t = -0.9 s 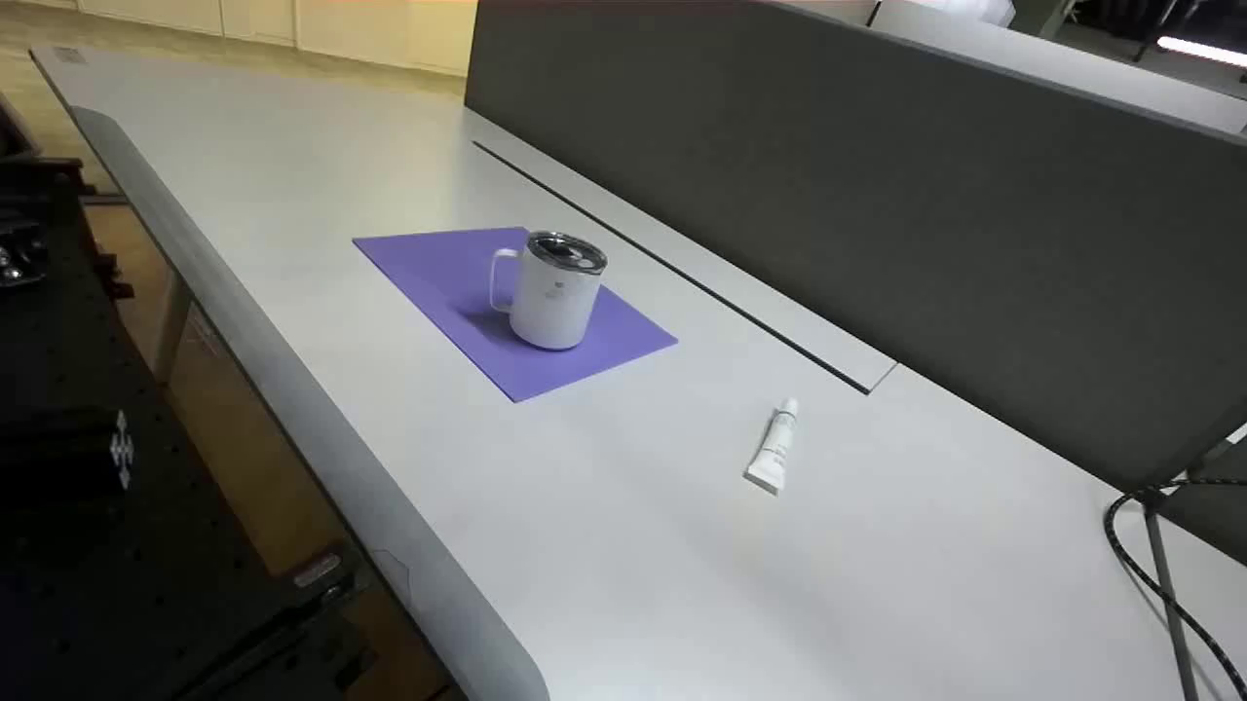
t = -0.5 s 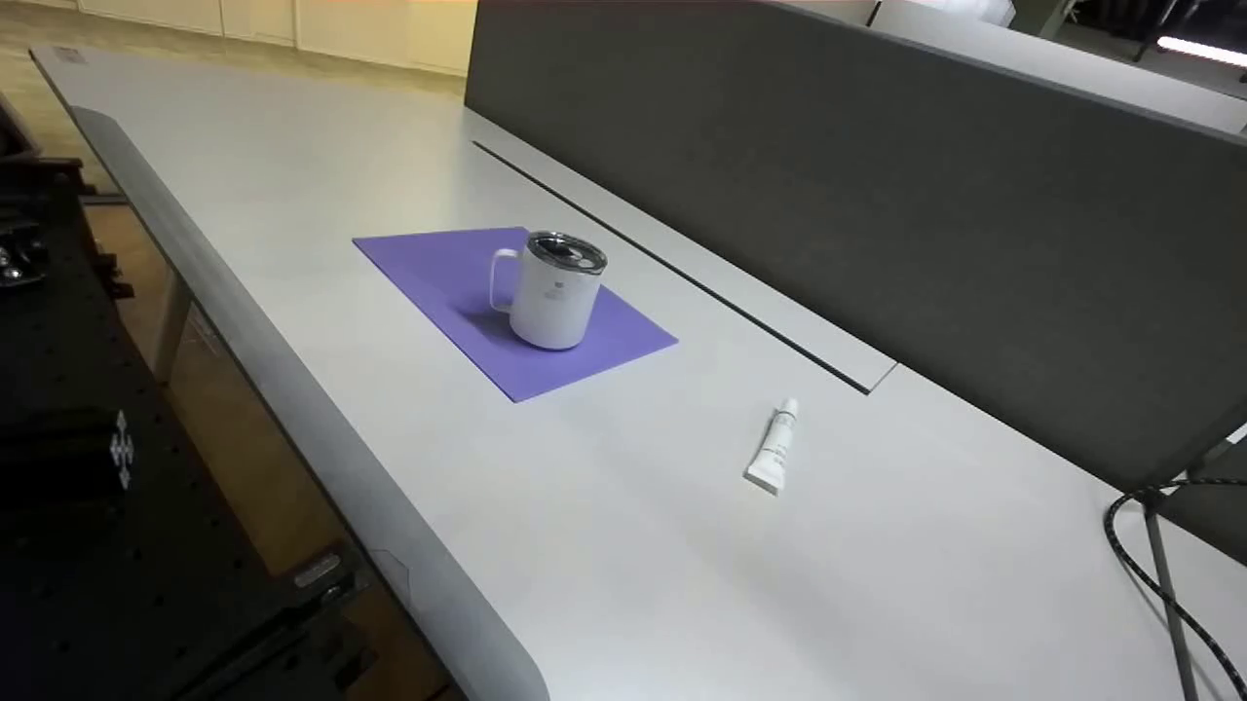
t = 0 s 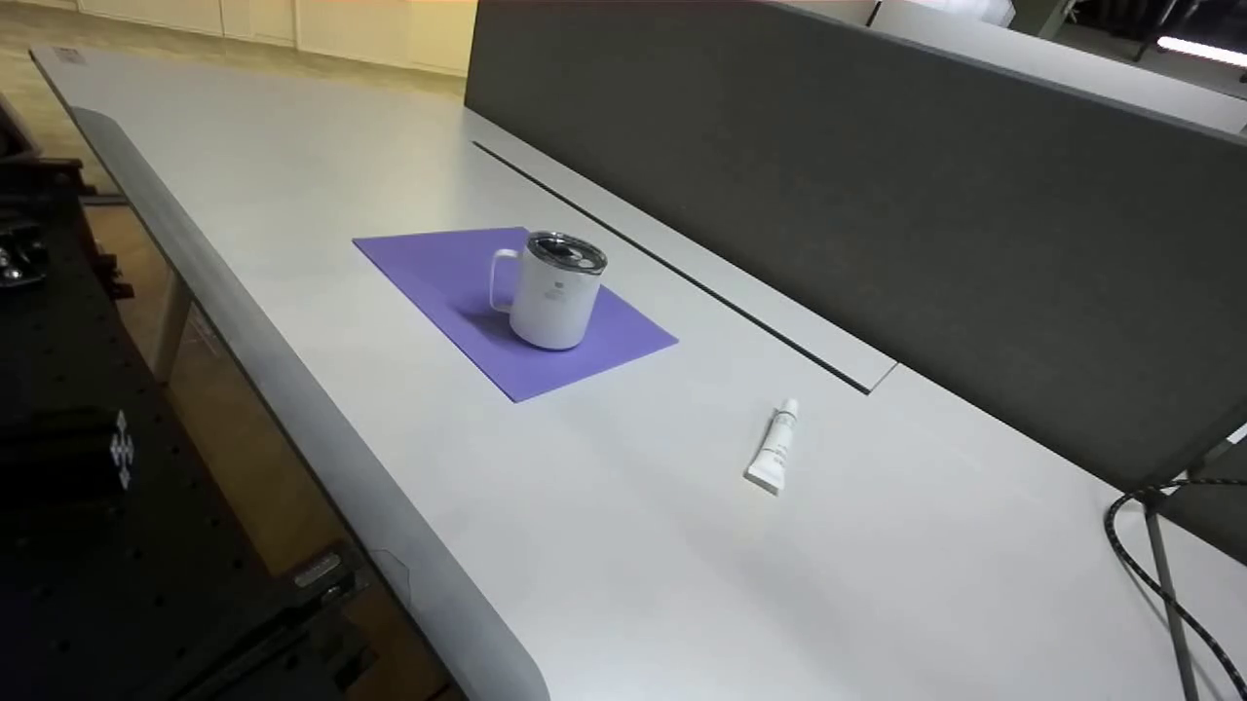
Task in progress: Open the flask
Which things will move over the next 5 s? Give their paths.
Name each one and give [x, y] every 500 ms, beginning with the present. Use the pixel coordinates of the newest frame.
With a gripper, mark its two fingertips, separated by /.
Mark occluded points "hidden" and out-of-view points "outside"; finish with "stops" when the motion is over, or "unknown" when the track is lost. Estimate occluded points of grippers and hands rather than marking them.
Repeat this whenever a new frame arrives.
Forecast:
black robot gripper: outside outside [559, 78]/[569, 78] [558, 81]/[567, 81] [572, 124]/[580, 124] [577, 194]/[584, 194] [566, 227]/[574, 227] [562, 237]/[570, 238] [558, 248]/[565, 249] [559, 255]/[567, 257] [564, 246]/[572, 246]

